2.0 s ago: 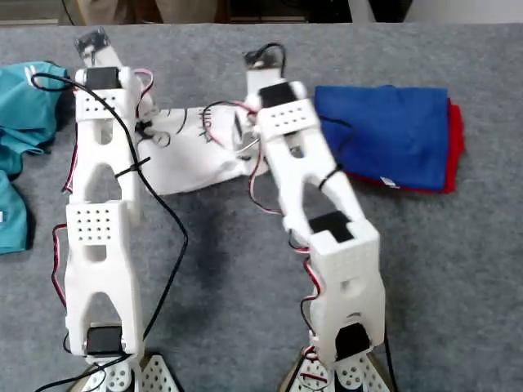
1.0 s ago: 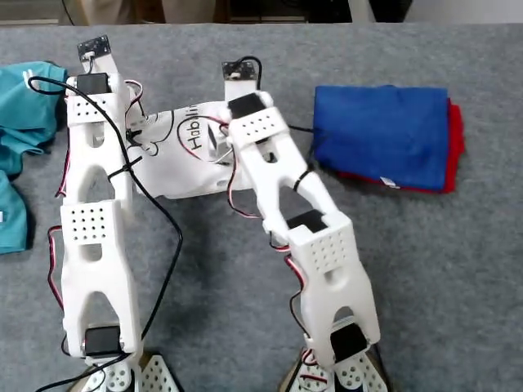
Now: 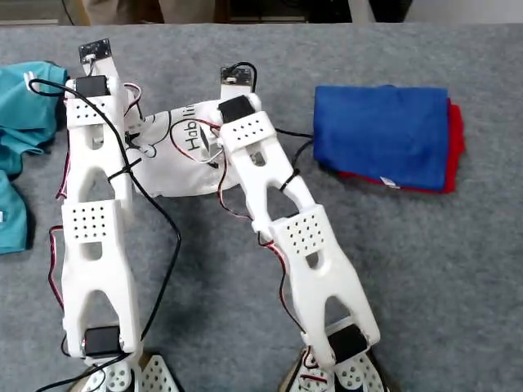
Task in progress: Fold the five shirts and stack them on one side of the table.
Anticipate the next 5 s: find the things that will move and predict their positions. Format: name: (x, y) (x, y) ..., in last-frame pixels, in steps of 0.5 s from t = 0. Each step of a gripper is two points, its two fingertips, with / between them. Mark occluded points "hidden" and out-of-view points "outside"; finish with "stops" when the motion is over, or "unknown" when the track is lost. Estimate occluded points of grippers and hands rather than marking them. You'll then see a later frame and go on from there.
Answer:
white printed shirt: (189, 149) (187, 144) (186, 133) (263, 92) (373, 109) (388, 137) (386, 143) stops
teal shirt: (16, 143) (16, 143) (16, 143) (16, 143) (16, 143) (16, 143) (16, 143) (16, 143) (15, 142) (30, 153) (57, 170)
left gripper: (132, 136)/(125, 139) (131, 131)/(124, 133) (135, 119)/(128, 122) (201, 85)/(195, 88) (314, 84)/(307, 86) (344, 100)/(326, 103) (274, 85)/(255, 89) (112, 81)/(95, 88) outside outside outside
right gripper: (209, 149)/(229, 149) (213, 136)/(223, 136) (214, 124)/(224, 124) (306, 85)/(315, 86) (419, 96)/(428, 99) (438, 109)/(448, 113) (426, 93)/(441, 100) (350, 95)/(367, 97) (294, 114)/(309, 113) (286, 126)/(301, 125) (286, 133)/(299, 131)

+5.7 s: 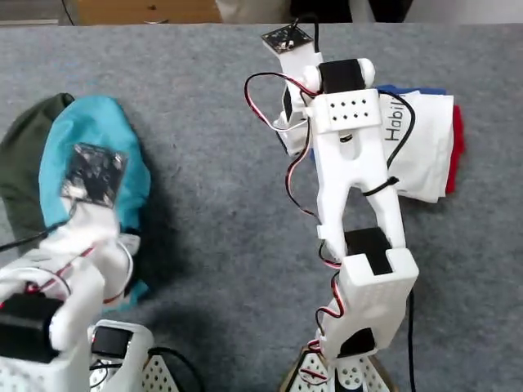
teal shirt: (95, 194) (100, 209) (106, 224) (117, 224) (150, 166) (193, 136) (199, 132) (205, 129) (209, 127) (214, 134) (193, 151)
dark olive shirt: (47, 186) (57, 196) (67, 205) (77, 214) (88, 216) (117, 214) (87, 200) (57, 185) (27, 174) (15, 171) (15, 171)
left gripper: (116, 232)/(108, 230) outside outside outside outside (74, 165)/(65, 170) outside outside outside (16, 64)/(3, 72) outside
right gripper: (284, 141)/(297, 139) (226, 152)/(236, 149) (167, 163)/(175, 159) (125, 159)/(132, 153) (150, 92)/(159, 87) (188, 60)/(196, 55) (189, 59)/(197, 54) (190, 58)/(198, 53) (190, 59)/(199, 54) (189, 67)/(197, 62) (162, 95)/(170, 89)

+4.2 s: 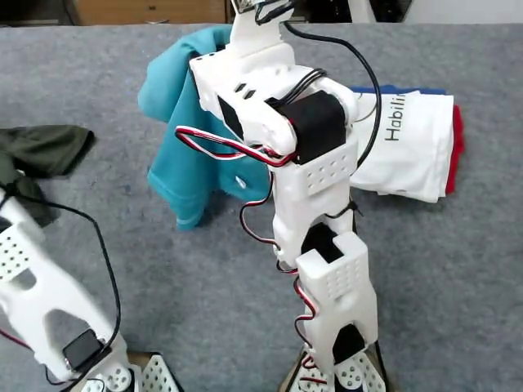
teal shirt: (209, 127) (217, 139) (177, 159) (182, 158) (187, 157) (192, 156) (194, 155) stops
left gripper: outside (16, 64)/(3, 72) outside outside outside (136, 211)/(106, 207) (170, 206)/(142, 203) (203, 201)/(178, 198) (198, 200)/(174, 192) (193, 199)/(171, 186) (193, 209)/(172, 194)
right gripper: (190, 60)/(199, 55) (188, 72)/(196, 67) (145, 110)/(153, 104) (175, 112)/(185, 107) (205, 115)/(217, 110) (235, 117)/(248, 113) (238, 114)/(253, 110) (242, 110)/(257, 107) stops

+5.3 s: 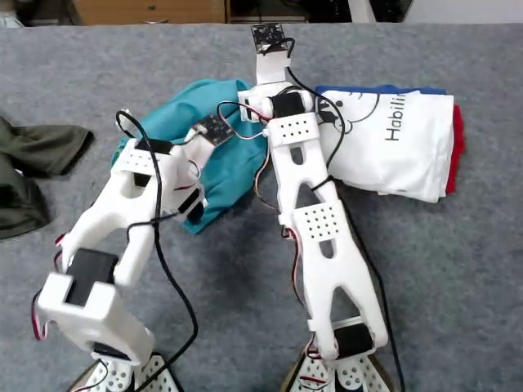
teal shirt: (196, 154) (198, 149) (193, 145) (168, 149) (135, 160) (92, 183) (87, 189) (91, 186) stops
left gripper: (195, 219)/(174, 204) (184, 202)/(177, 197) (181, 178)/(174, 173) (122, 178)/(114, 174) (63, 183)/(55, 180) outside outside outside outside outside outside
right gripper: (242, 110)/(257, 107) (242, 110)/(257, 107) (242, 110)/(257, 107) (248, 90)/(264, 86) (239, 81)/(257, 75) (179, 136)/(193, 124) (161, 175)/(173, 163) (152, 160)/(161, 150) (153, 152)/(162, 142) (160, 150)/(173, 138) (152, 168)/(167, 153)

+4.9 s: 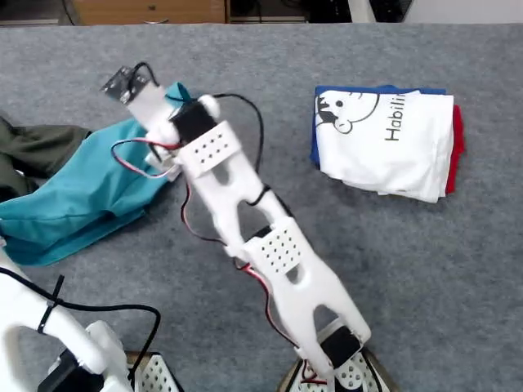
teal shirt: (92, 185) (93, 185) (93, 185) (92, 183) (105, 178) (138, 193) (200, 274) (209, 274) stops
left gripper: outside outside outside outside outside outside (38, 267)/(8, 257) (33, 239)/(9, 239) (54, 261)/(27, 261) (72, 268)/(41, 264) (92, 283)/(63, 272)
right gripper: (152, 163)/(167, 148) (156, 178)/(168, 166) (164, 171)/(171, 164) (165, 147)/(173, 140) (178, 107)/(186, 101) (201, 83)/(210, 77) (213, 102)/(223, 96) (200, 114)/(215, 102) (233, 161)/(244, 145) (249, 185)/(258, 166) (259, 176)/(268, 158)

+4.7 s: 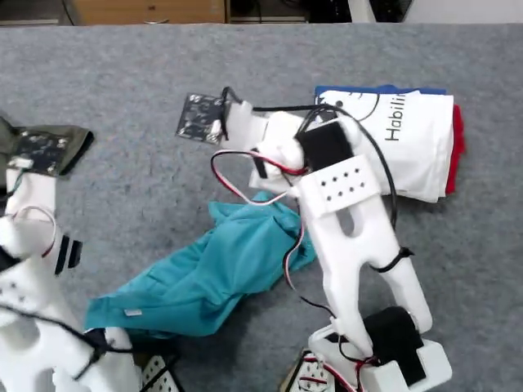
teal shirt: (209, 274) (210, 274) (210, 274) (211, 274) (211, 274) (211, 275) (210, 275) (201, 269) (164, 222) (131, 180) (126, 181)
left gripper: (74, 263)/(43, 257) (103, 297)/(77, 282) (108, 288)/(86, 272) (108, 269)/(88, 253) (111, 246)/(90, 235) (148, 260)/(129, 248) (171, 262)/(152, 251) (167, 235)/(153, 229) (136, 161)/(127, 159) (101, 104)/(89, 104) (84, 135)/(63, 137)
right gripper: (257, 183)/(265, 164) (261, 171)/(270, 153) (261, 168)/(269, 150) (259, 166)/(267, 148) (261, 164)/(269, 147) (262, 164)/(270, 146) (262, 164)/(270, 146) (265, 162)/(273, 144) (267, 161)/(275, 143) (267, 161)/(275, 143) (262, 163)/(270, 145)

